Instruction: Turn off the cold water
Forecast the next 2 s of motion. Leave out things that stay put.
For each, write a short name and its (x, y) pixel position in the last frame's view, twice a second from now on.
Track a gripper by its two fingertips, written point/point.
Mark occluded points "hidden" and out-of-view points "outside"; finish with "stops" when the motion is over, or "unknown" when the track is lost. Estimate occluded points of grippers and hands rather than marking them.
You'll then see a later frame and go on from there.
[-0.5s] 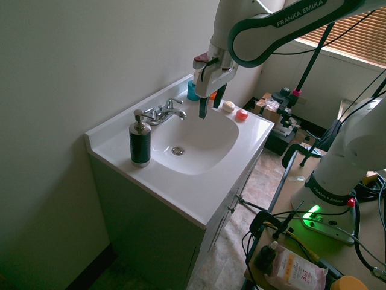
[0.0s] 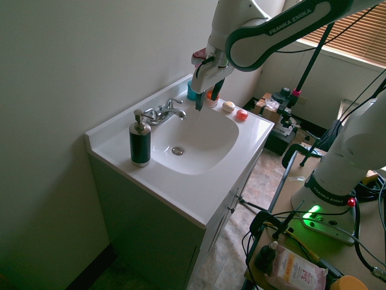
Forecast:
robot gripper: (198, 111)/(213, 100) (184, 107)/(199, 98) (179, 106)/(194, 97) (180, 101)/(195, 92) (181, 105)/(197, 96)

